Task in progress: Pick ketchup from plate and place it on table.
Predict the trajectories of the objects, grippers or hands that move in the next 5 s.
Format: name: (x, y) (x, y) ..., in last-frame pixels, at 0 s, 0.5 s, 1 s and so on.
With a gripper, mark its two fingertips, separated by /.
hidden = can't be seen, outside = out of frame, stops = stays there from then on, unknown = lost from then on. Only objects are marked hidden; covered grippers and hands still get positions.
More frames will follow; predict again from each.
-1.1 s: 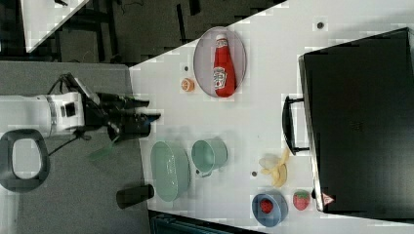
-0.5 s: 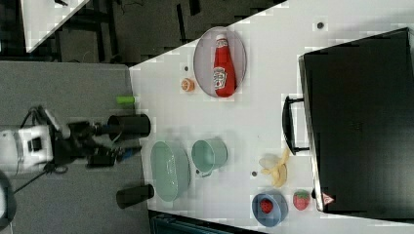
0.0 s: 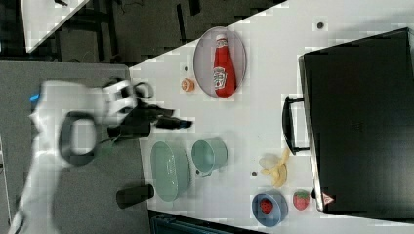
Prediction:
red ketchup bottle: (224, 69) (224, 69) (222, 69) (221, 70) (219, 70) (219, 69) (218, 68) (200, 65) (184, 69) (198, 89) (218, 112)
robot gripper: (191, 124)/(175, 112) (216, 117)/(212, 114) (224, 105)/(219, 102) (232, 94)/(226, 91) (239, 83)/(233, 80) (237, 82)/(231, 79) (235, 82)/(229, 79) (216, 81)/(210, 78) (200, 88)/(193, 85) (212, 112)/(205, 108) (231, 136)/(224, 132)

